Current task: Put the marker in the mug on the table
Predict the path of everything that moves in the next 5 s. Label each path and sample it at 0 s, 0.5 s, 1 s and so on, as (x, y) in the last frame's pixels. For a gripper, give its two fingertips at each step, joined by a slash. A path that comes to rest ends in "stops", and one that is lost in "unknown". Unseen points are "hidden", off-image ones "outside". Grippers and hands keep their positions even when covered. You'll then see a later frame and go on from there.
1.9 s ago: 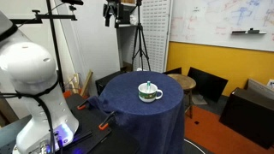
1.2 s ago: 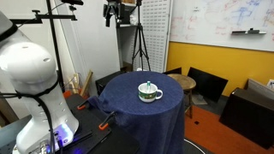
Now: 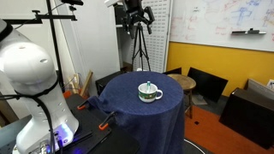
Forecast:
gripper: (150, 34)/(134, 38) (160, 38)/(142, 43) (163, 44)/(144, 48) (162, 49)/(143, 52) (162, 51)/(143, 54) (160, 59)/(142, 60) (161, 65)/(145, 66) (158, 70)/(143, 71) (155, 75)/(141, 76) (157, 80)/(142, 79) (157, 84)/(144, 83)

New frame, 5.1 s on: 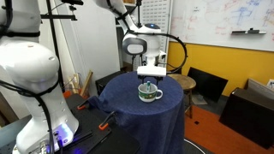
teal and white marker: (148, 89) (148, 89) (148, 89) (148, 89) (148, 90) (148, 87) (149, 81) (148, 72) (148, 62) (140, 62) (136, 64)
gripper: (157, 84)/(144, 84) (156, 86)/(145, 86) (153, 87)/(147, 86) (152, 86)/(146, 86) (150, 87)/(148, 87) (149, 84)/(146, 84) (151, 76)/(148, 76) (153, 67)/(150, 67) (149, 56)/(146, 57) (142, 54)/(139, 54) (137, 57)/(135, 57)

